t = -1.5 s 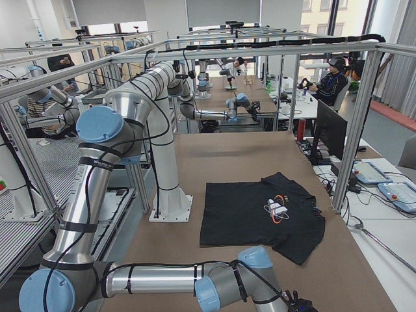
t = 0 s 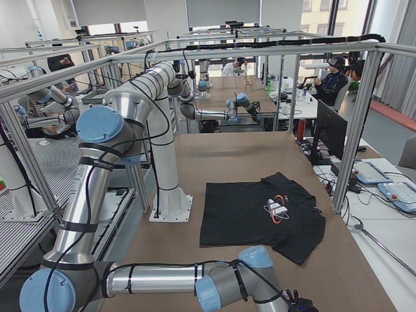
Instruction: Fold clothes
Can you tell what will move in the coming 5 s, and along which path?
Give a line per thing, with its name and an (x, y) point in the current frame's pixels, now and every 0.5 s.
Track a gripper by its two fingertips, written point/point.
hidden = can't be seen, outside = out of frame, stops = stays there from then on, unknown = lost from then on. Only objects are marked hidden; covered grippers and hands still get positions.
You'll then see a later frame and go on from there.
left gripper: (256, 122)/(258, 120) (258, 122)/(260, 121) (260, 123)/(262, 122) (263, 125)/(265, 124) (269, 138)/(271, 137) (276, 151)/(278, 149) (280, 163)/(282, 160) (279, 170)/(280, 167) (278, 173)/(279, 170) (279, 171)/(280, 169) (280, 169)/(281, 168)

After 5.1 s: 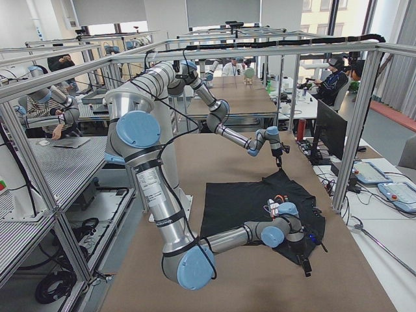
left gripper: (280, 168)/(281, 168) (281, 177)/(281, 177) (281, 187)/(282, 186) (282, 194)/(283, 194) stops
right gripper: (308, 277)/(308, 271) (307, 277)/(308, 271) (307, 277)/(307, 272) (306, 277)/(306, 271) (303, 275)/(303, 269) (300, 273)/(300, 267) (300, 271)/(300, 265) (301, 269)/(300, 264) (302, 267)/(301, 262) stops

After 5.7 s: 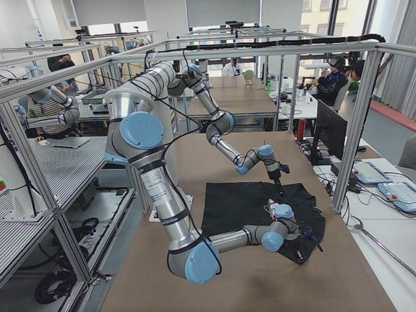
left gripper: (282, 196)/(283, 194) (283, 192)/(284, 189) (283, 187)/(285, 185) (284, 182)/(285, 179) (284, 181)/(286, 179) (285, 180)/(286, 178) (276, 179)/(277, 177) (260, 178)/(261, 175) (234, 178)/(236, 176) (212, 180)/(214, 177) (210, 181)/(212, 179)
right gripper: (302, 263)/(302, 261) (304, 254)/(304, 252) (305, 243)/(305, 241) (296, 216)/(296, 215) (292, 214)/(292, 211) (287, 212)/(287, 208) (275, 215)/(275, 210) (254, 222)/(254, 217) (225, 227)/(225, 222) (201, 231)/(201, 226) (199, 233)/(200, 229)

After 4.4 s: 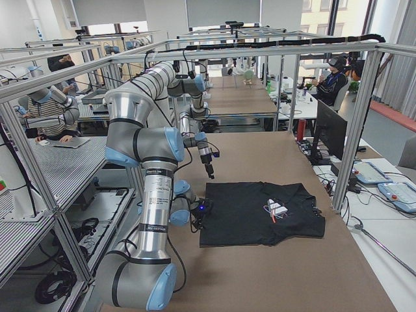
right gripper: (201, 230)/(202, 226) (200, 233)/(200, 228) (198, 236)/(199, 231) (197, 238)/(198, 234) (197, 239)/(198, 235) (197, 239)/(198, 235) (197, 239)/(198, 235) (198, 242)/(199, 238) (198, 246)/(200, 243) stops

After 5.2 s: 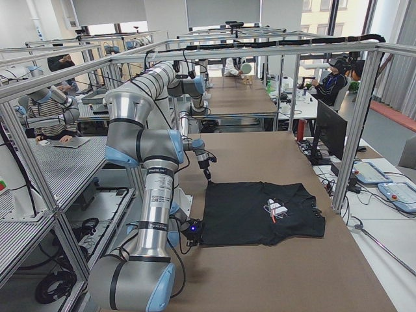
black printed T-shirt: (261, 214) (260, 210) (260, 206) (259, 203) (251, 204) (243, 206) (237, 208) (240, 207) (242, 207) (242, 209) (242, 211)
left gripper: (209, 181)/(211, 181) (211, 171)/(212, 170) (213, 160)/(214, 159) (215, 149)/(216, 149) (218, 149)/(220, 149) (222, 151)/(223, 150) (228, 153)/(229, 152) (240, 158)/(241, 157) (246, 162)/(248, 161) (245, 163)/(246, 162) (243, 165)/(244, 163)
right gripper: (201, 246)/(202, 244) (204, 235)/(204, 233) (206, 224)/(207, 223) (209, 213)/(210, 212) (215, 213)/(215, 212) (221, 215)/(221, 214) (229, 218)/(229, 217) (242, 223)/(243, 221) (253, 226)/(253, 225) (258, 228)/(258, 225) (262, 230)/(263, 226)

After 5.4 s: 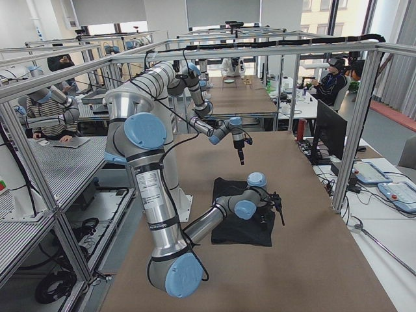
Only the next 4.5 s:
black printed T-shirt: (242, 213) (242, 213) (242, 213) (242, 213) (242, 213) (242, 213) (242, 213) (242, 213) (245, 210) (248, 206)
left gripper: (242, 166)/(243, 163) (231, 173)/(233, 170) (222, 179)/(223, 177) (221, 180)/(222, 178) (221, 181)/(222, 179) (220, 181)/(221, 181) (218, 181)/(219, 180) (217, 180)/(218, 180) (227, 176)/(228, 176) (242, 172)/(243, 171)

